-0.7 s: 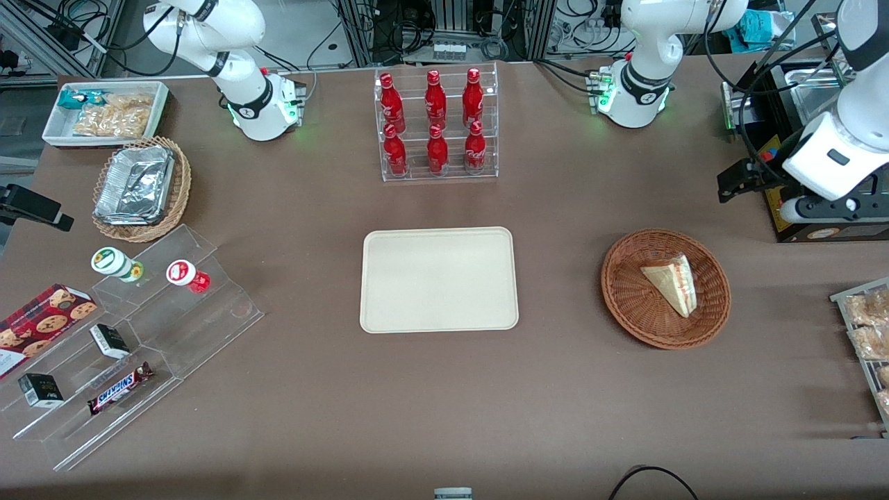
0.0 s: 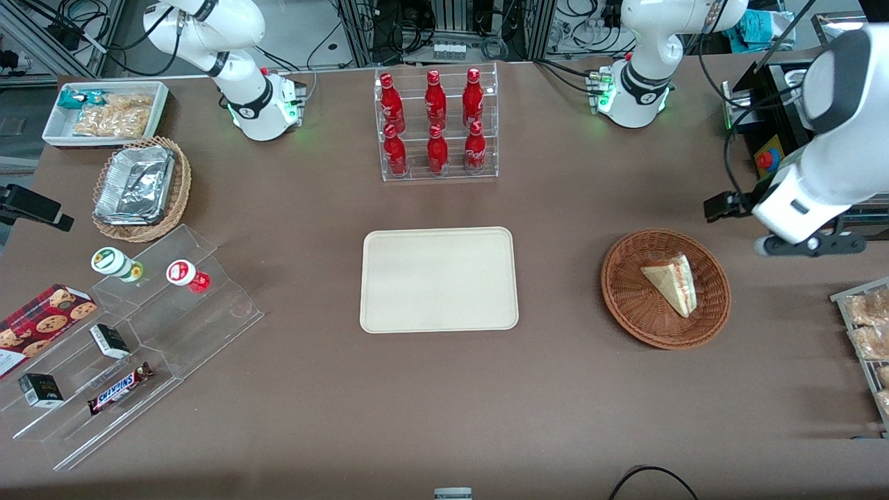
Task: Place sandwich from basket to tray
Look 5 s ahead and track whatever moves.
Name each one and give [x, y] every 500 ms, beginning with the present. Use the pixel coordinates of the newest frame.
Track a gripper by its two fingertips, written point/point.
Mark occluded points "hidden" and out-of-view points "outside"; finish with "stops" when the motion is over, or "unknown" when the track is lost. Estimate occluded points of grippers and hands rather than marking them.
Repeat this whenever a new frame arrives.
triangular sandwich: [672, 283] [672, 283] [672, 283] [672, 283] [671, 284] [624, 288] [546, 291] [472, 285] [443, 281] stops
gripper: [710, 219]/[763, 217] [680, 257]/[723, 255] [680, 270]/[713, 252] [666, 281]/[691, 256] [667, 274]/[679, 263] [643, 266]/[649, 264] [544, 268]/[550, 267] [464, 268]/[470, 267] [439, 263]/[444, 262] [423, 267]/[450, 260] [462, 259]/[501, 245]

